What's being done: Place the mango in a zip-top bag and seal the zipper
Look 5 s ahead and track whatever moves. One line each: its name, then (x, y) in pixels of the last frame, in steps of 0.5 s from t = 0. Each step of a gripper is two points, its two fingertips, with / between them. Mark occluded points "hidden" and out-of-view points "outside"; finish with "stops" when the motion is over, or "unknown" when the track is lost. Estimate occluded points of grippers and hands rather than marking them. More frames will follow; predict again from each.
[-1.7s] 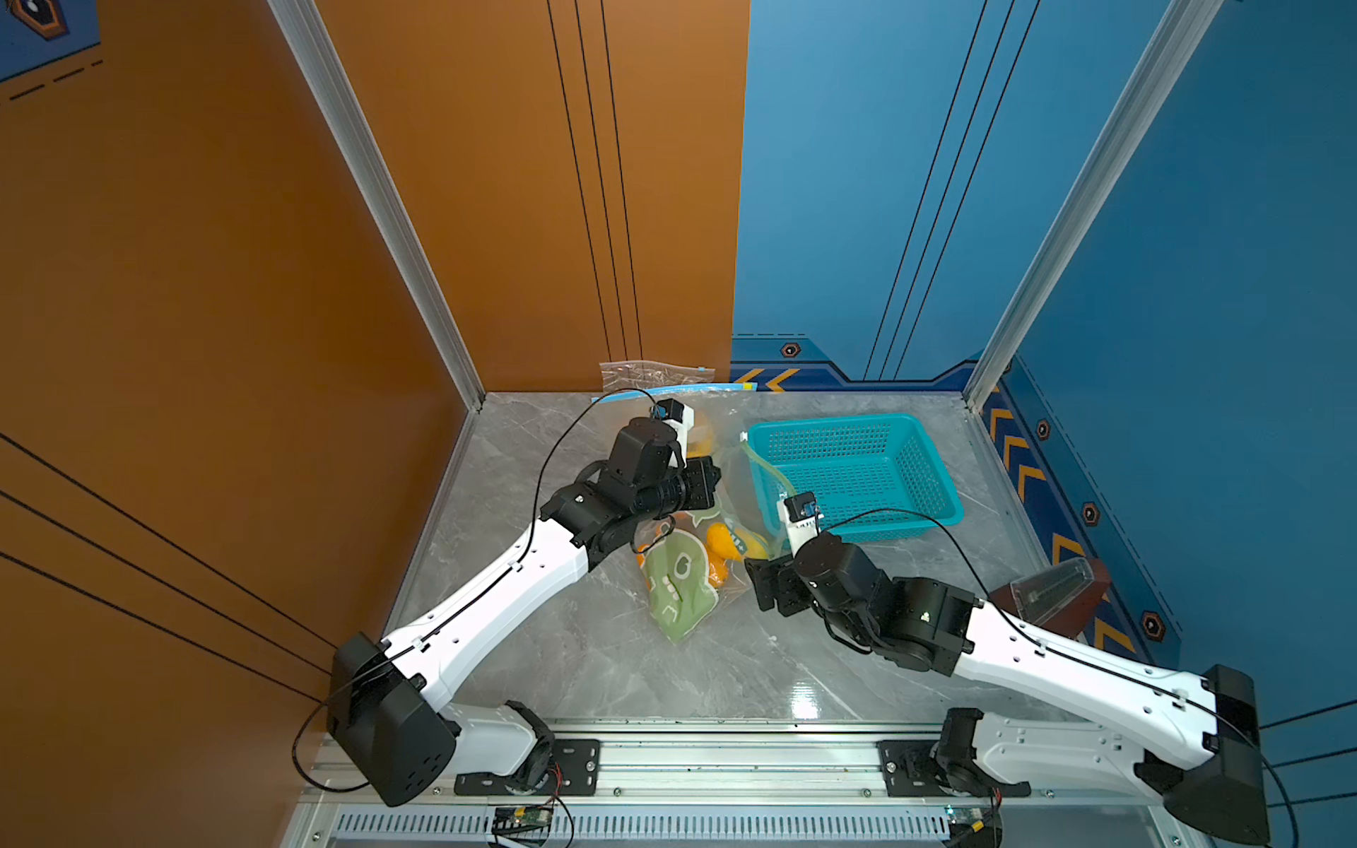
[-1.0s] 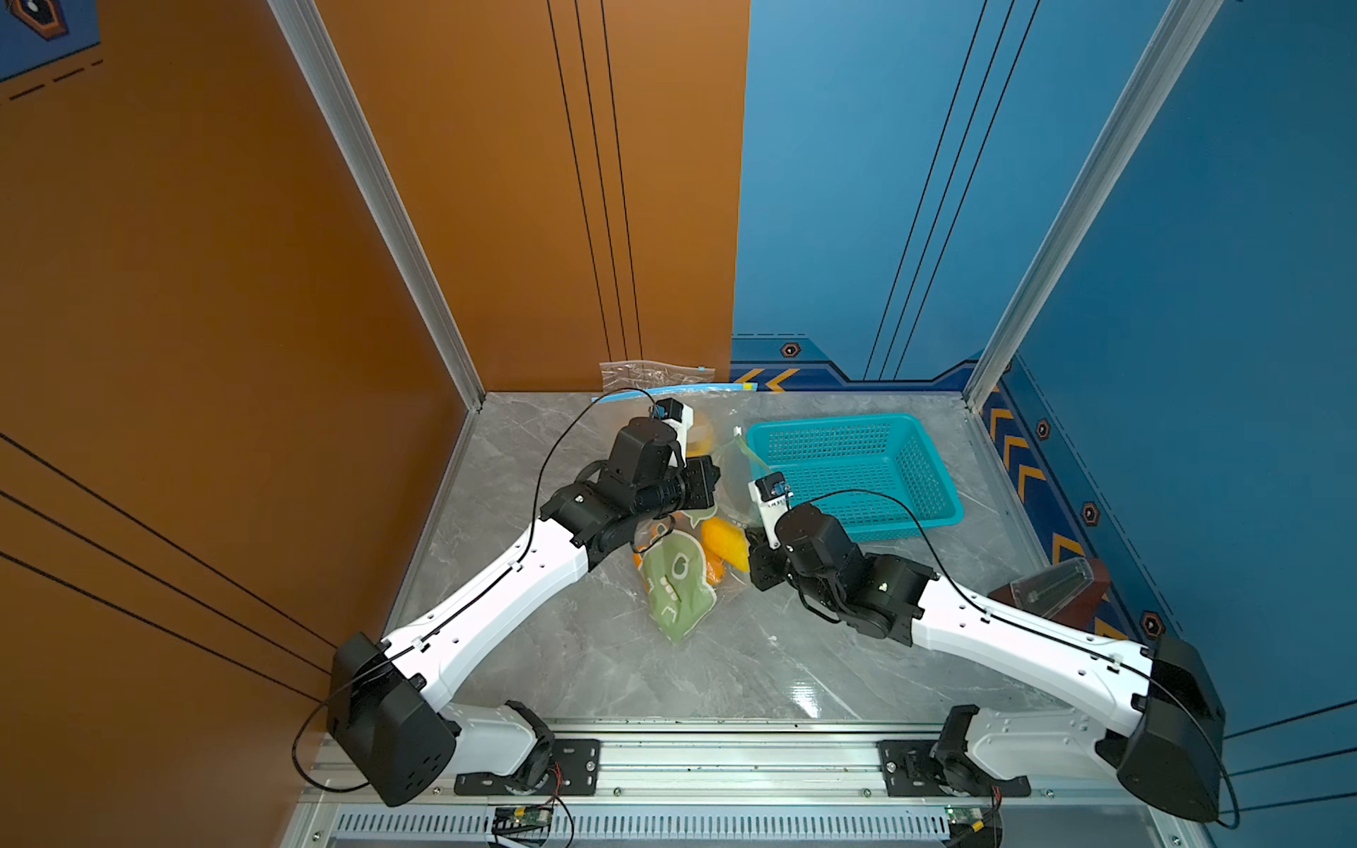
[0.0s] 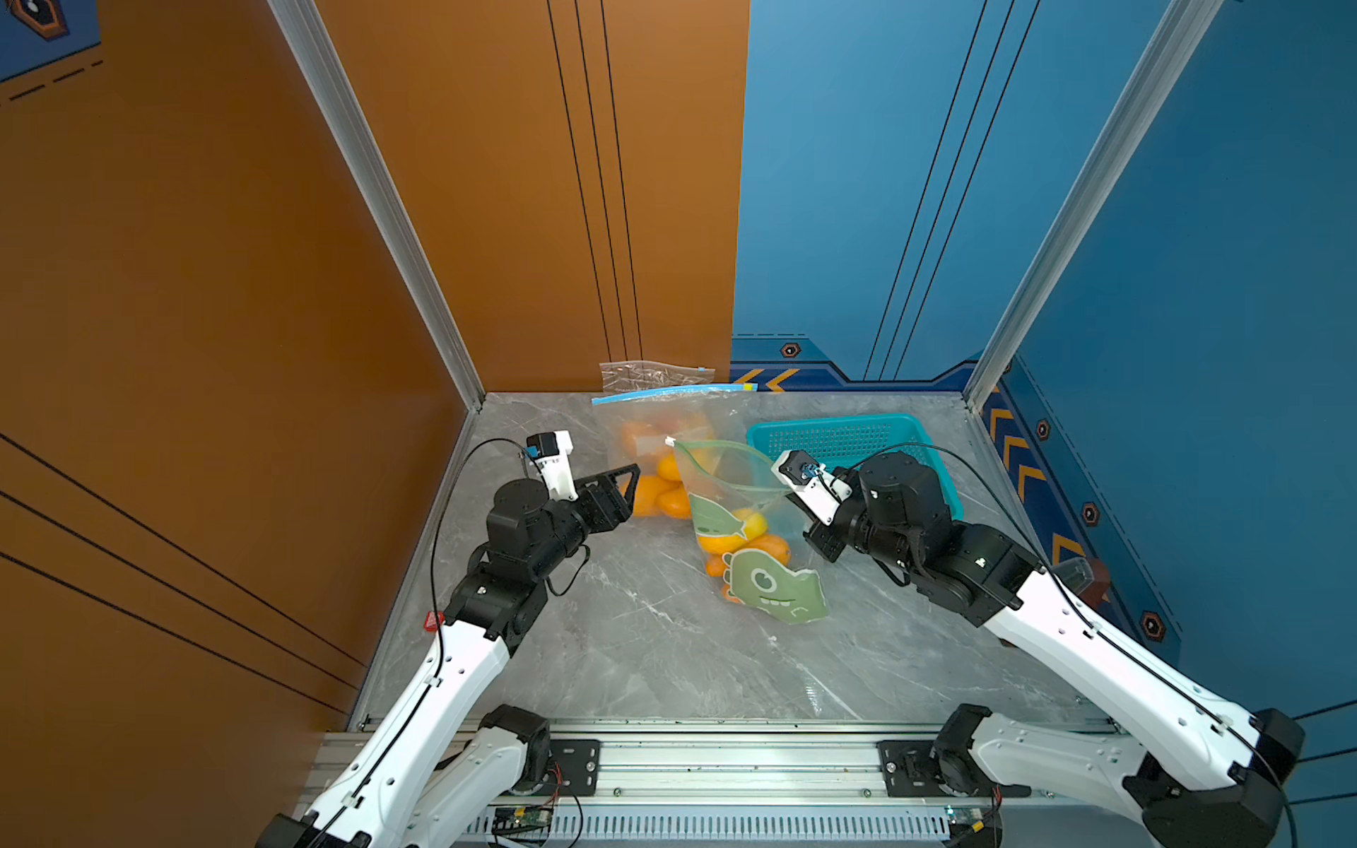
robot's left gripper: (607, 476)/(638, 469) (660, 485)/(694, 505) (685, 453)/(708, 479) (709, 448)/(722, 478) (719, 458)/(723, 470) (721, 465)/(722, 467) (712, 456)/(712, 456) (707, 451)/(708, 451) (717, 457)/(718, 457) stops
robot's right gripper: (786, 495)/(787, 494) (810, 507)/(811, 505) (810, 509)/(811, 508) (812, 508)/(813, 506) (819, 505)/(820, 504) (822, 504)/(823, 503) (845, 500)/(856, 488) (833, 449)/(857, 423) (723, 433)/(732, 411) (702, 441)/(709, 423) (701, 451)/(706, 436)

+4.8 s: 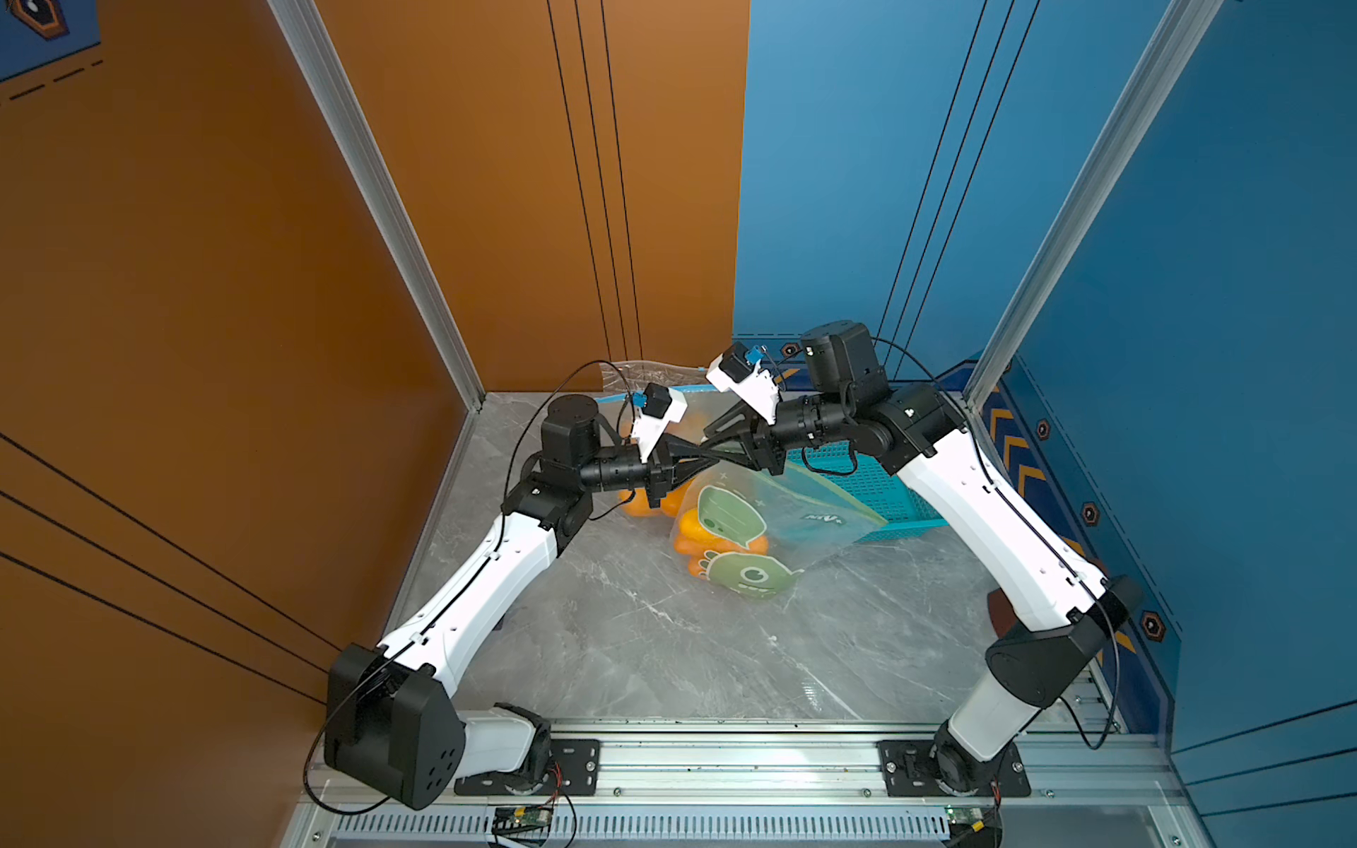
robot's right gripper: (701, 450)/(706, 434) (702, 450)/(706, 437) (701, 445)/(703, 441) (706, 447)/(707, 443) (709, 450)/(711, 445) (710, 452)/(712, 447) (717, 454)/(718, 449) (725, 471)/(732, 443) (703, 461)/(709, 439) (702, 455)/(705, 441) (710, 442)/(713, 431)

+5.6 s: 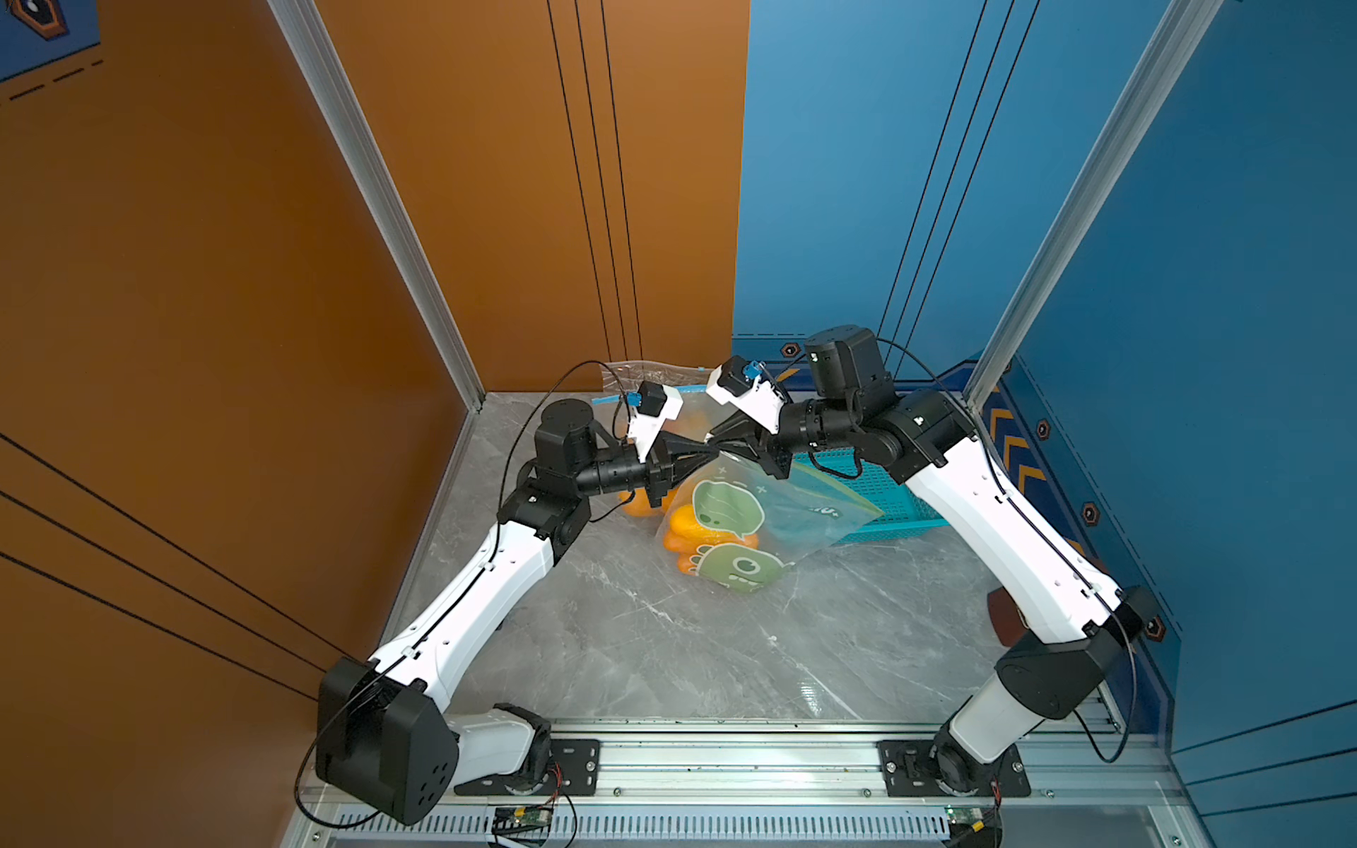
robot's right gripper: (710, 443)/(713, 435) (707, 444)/(708, 440) (711, 446)/(712, 442) (718, 449)/(719, 444) (717, 451)/(718, 446) (718, 453)/(719, 448) (719, 454)/(720, 449) (719, 453)/(720, 448) (720, 456)/(721, 451) (721, 457)/(722, 452) (734, 456)/(735, 451)

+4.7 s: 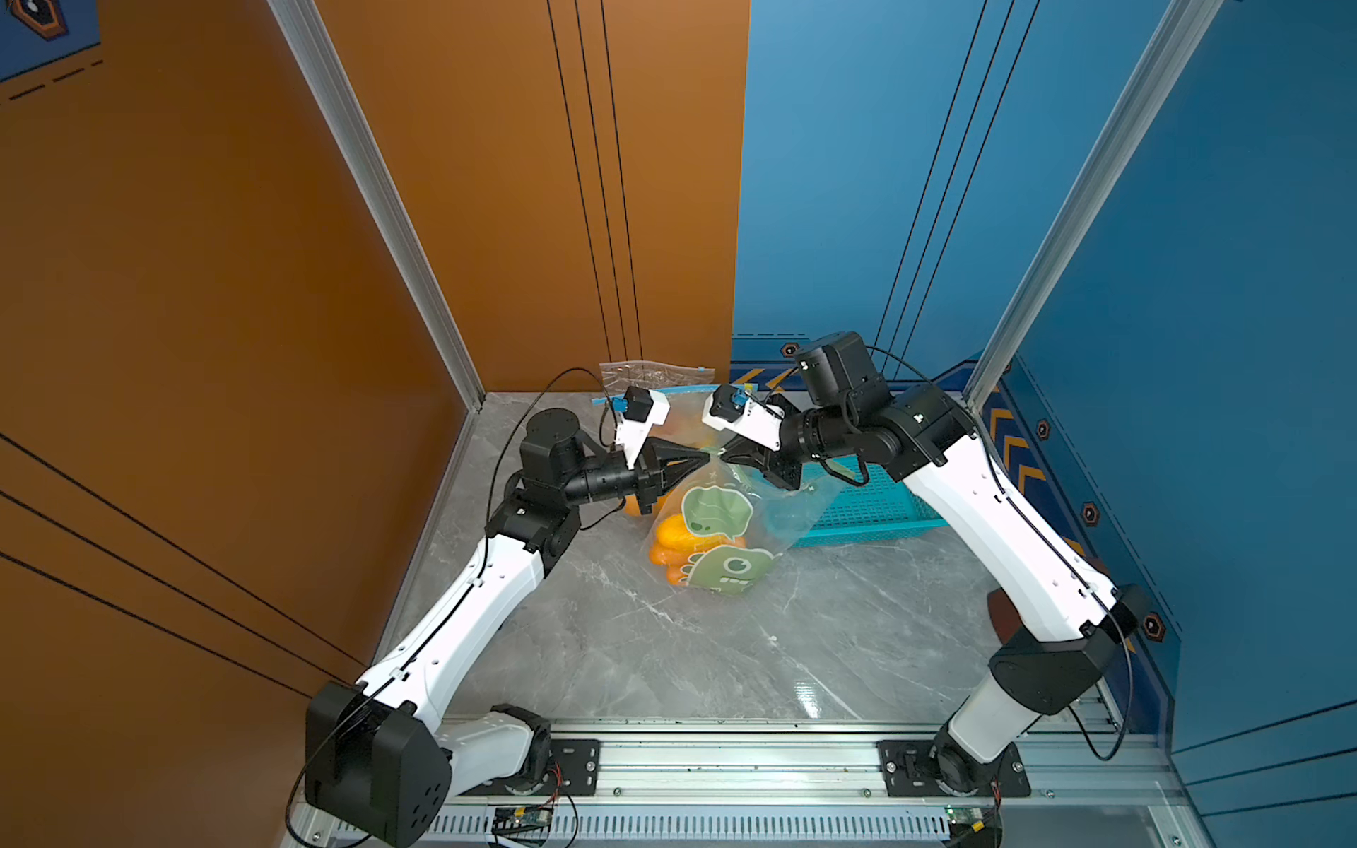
clear zip-top bag with green print: (740, 509) (736, 509) (727, 509) (708, 505) (695, 503) (684, 502) (676, 497) (668, 490) stops
yellow mango: (689, 532) (687, 534) (685, 532) (669, 529) (659, 527) (650, 526) (645, 523) stops
robot's left gripper: (706, 455)/(706, 455) (692, 455)/(692, 455) (669, 451)/(669, 451) (639, 454)/(639, 455) (624, 453)/(625, 453) (612, 452)/(612, 452) (601, 448)/(602, 448) (590, 440)/(614, 444) (547, 440)/(591, 441) (483, 507)/(529, 482) (500, 545)/(544, 518)
robot's right gripper: (726, 457)/(727, 452) (749, 460)/(750, 455) (776, 461)/(778, 457) (787, 457)/(789, 453) (786, 453)/(787, 449) (773, 456)/(775, 452) (753, 455)/(767, 429) (746, 457)/(778, 408) (832, 451)/(891, 423) (911, 509)/(977, 513) (938, 523)/(1002, 541)

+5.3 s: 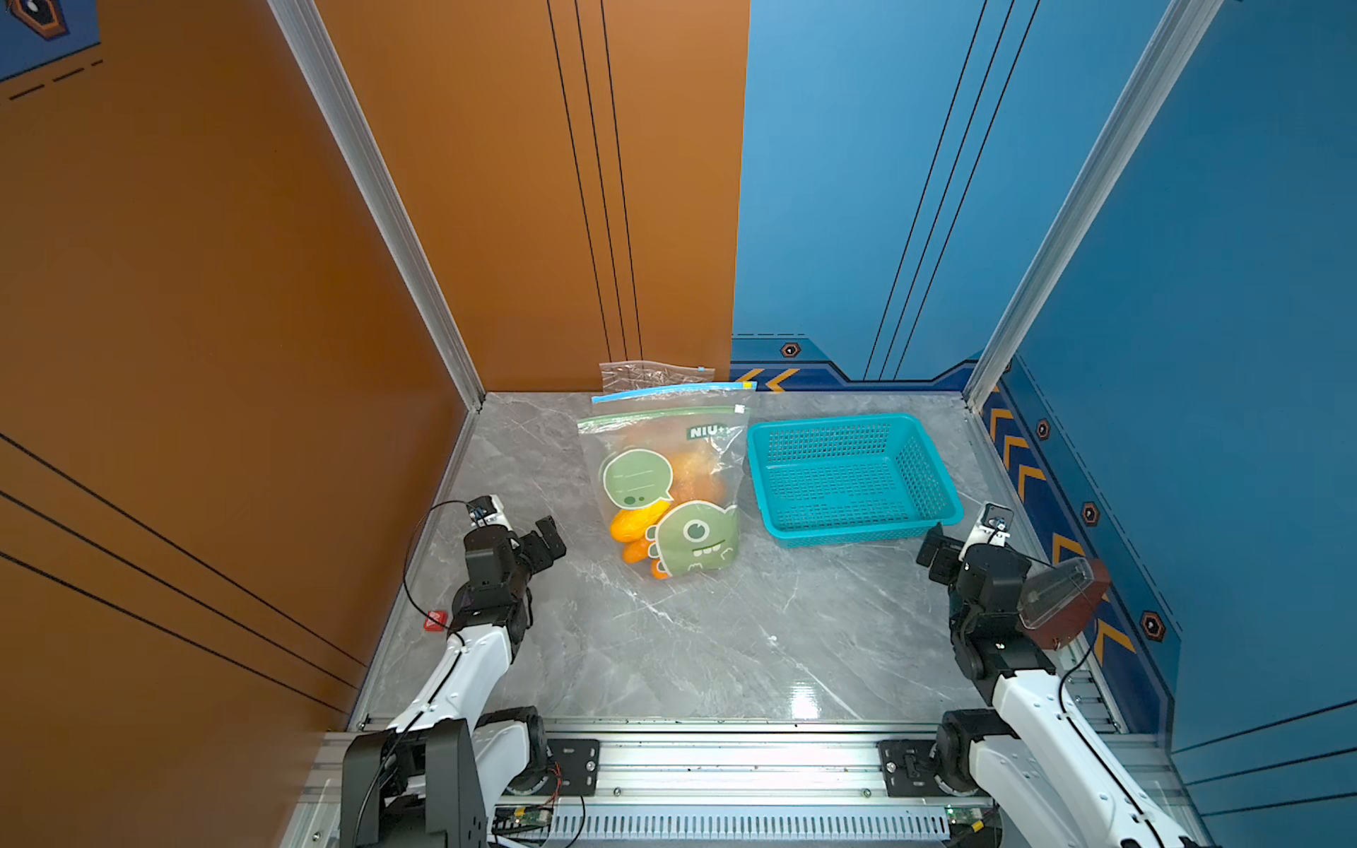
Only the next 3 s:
teal plastic basket: (852, 477) (852, 477) (844, 471) (842, 469) (837, 465) stops
robot's left gripper: (504, 541)/(551, 520) (516, 528)/(565, 516) (546, 513)/(594, 513) stops
robot's right gripper: (939, 526)/(1001, 545) (929, 517)/(987, 534) (916, 506)/(972, 519) (909, 508)/(964, 520) (895, 501)/(948, 510) (893, 490)/(945, 498) (892, 489)/(944, 498)

